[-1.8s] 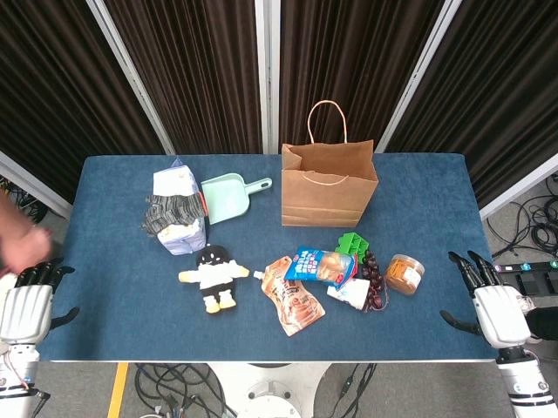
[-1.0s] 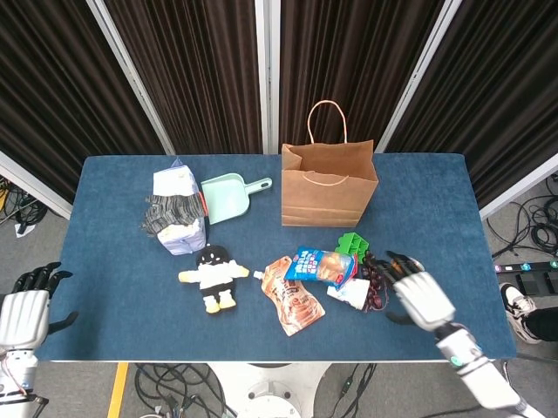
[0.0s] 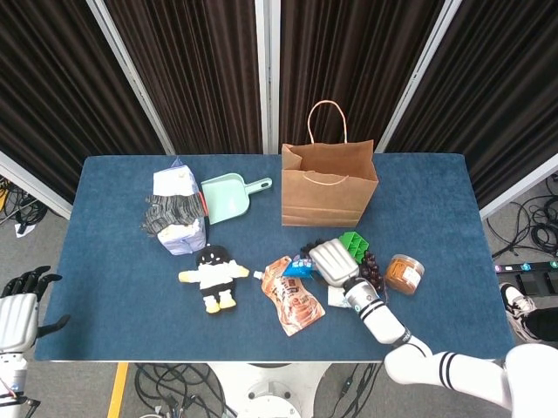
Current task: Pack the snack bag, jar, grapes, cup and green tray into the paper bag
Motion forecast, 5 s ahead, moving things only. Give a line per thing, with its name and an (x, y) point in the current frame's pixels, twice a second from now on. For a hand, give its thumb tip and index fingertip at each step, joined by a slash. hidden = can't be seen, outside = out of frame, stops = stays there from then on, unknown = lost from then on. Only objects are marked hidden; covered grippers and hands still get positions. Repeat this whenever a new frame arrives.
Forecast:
blue snack bag: (316, 266) (323, 245) (359, 179) (341, 164) (338, 172) (332, 196) (336, 203) (332, 212) stops
brown paper bag: (327, 184) (327, 184) (327, 184) (327, 184) (329, 185) (328, 201) (334, 202) (335, 213) stops
left robot hand: (69, 316)/(62, 278) (71, 314)/(64, 275) (71, 313)/(65, 275) (71, 317)/(64, 279) (71, 319)/(64, 280) (72, 315)/(67, 276) (74, 315)/(69, 275) (73, 314)/(67, 275) (75, 312)/(69, 274) (79, 313)/(74, 274) (79, 315)/(73, 275)
right robot hand: (313, 273)/(301, 250) (323, 258)/(313, 232) (364, 191)/(358, 164) (345, 171)/(338, 144) (344, 172)/(337, 132) (345, 180)/(340, 125) (380, 265)/(363, 222) (406, 272)/(392, 218) (429, 269)/(425, 208) (445, 288)/(429, 233) (431, 292)/(407, 245)

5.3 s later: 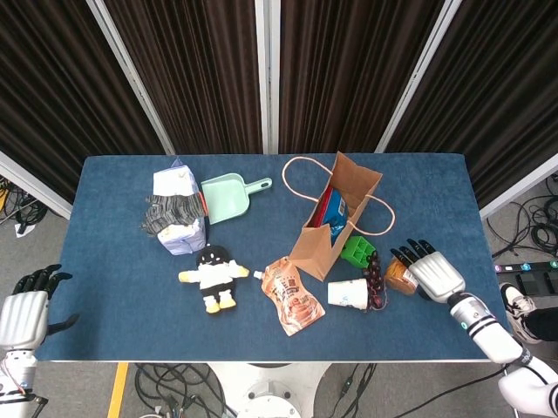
clear jar with orange contents: (404, 273) (398, 267) (396, 218) (366, 180) (352, 166) (358, 178) (353, 192) (348, 198) (344, 204) stops
right robot hand: (418, 291)/(391, 250) (410, 284)/(385, 249) (406, 241)/(387, 194) (374, 208)/(355, 152) (359, 195)/(343, 137) (368, 204)/(349, 152) (365, 216)/(343, 162) (365, 211)/(351, 154) (381, 208)/(379, 156) (435, 247)/(427, 210) (403, 293)/(385, 256)

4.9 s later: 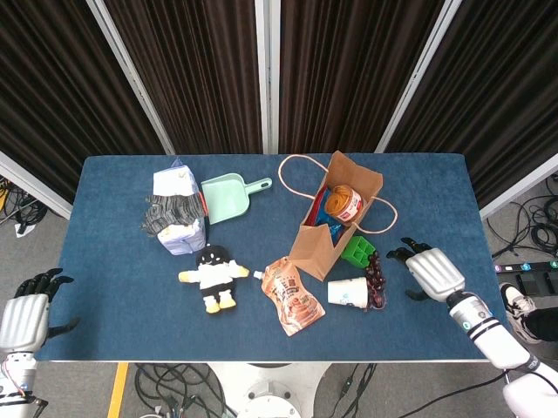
bunch of dark red grapes: (374, 281) (374, 281) (374, 283) (376, 282) (375, 280) (378, 264) (361, 253) (351, 225) (349, 210) hidden hidden
right robot hand: (406, 293)/(387, 255) (391, 295)/(375, 258) (385, 301)/(366, 266) (382, 299)/(369, 265) (385, 290)/(375, 262) (390, 273)/(382, 245) (374, 266)/(367, 232) (363, 236)/(357, 202) (370, 220)/(362, 184) (391, 225)/(386, 177) (413, 285)/(403, 259)

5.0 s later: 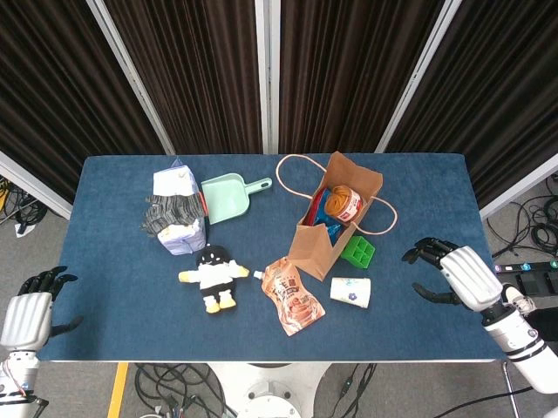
white paper cup: (350, 292) (350, 292) (350, 292) (347, 297) (336, 286) (332, 245) (352, 196) (359, 188) (351, 187) (353, 196) (341, 210)
right robot hand: (413, 285)/(403, 259) (391, 293)/(375, 265) (373, 296)/(353, 267) (367, 299)/(349, 278) (360, 290)/(344, 268) (361, 256)/(348, 228) (375, 209)/(366, 181) (377, 199)/(369, 173) (370, 198)/(362, 172) (372, 206)/(363, 179) (380, 208)/(375, 167)

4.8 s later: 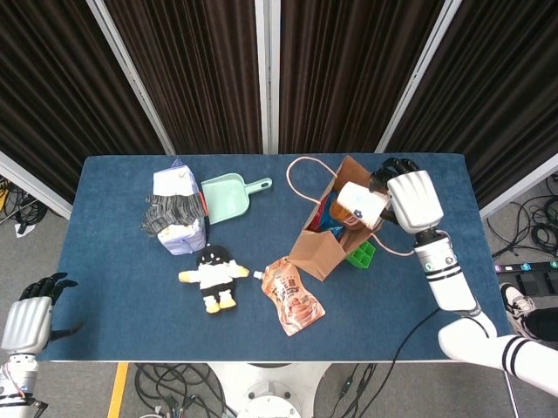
clear jar with orange contents: (349, 211) (344, 204) stops
white paper cup: (363, 205) (316, 217) (316, 217) (316, 217) (316, 217) (315, 216) (313, 216) (312, 216) stops
green plastic tray: (357, 252) (357, 252) (357, 252) (357, 252) (357, 252) (354, 252) (347, 264) (332, 253) (325, 214) (324, 201) (326, 218)
right robot hand: (382, 213)/(371, 185) (379, 207)/(382, 151) (391, 245)/(389, 193) (391, 277)/(384, 226) (368, 274)/(367, 231) (353, 269)/(356, 234) (347, 281)/(340, 247) (333, 272)/(319, 234) (324, 235)/(313, 195) (331, 214)/(320, 165) (369, 215)/(364, 167)

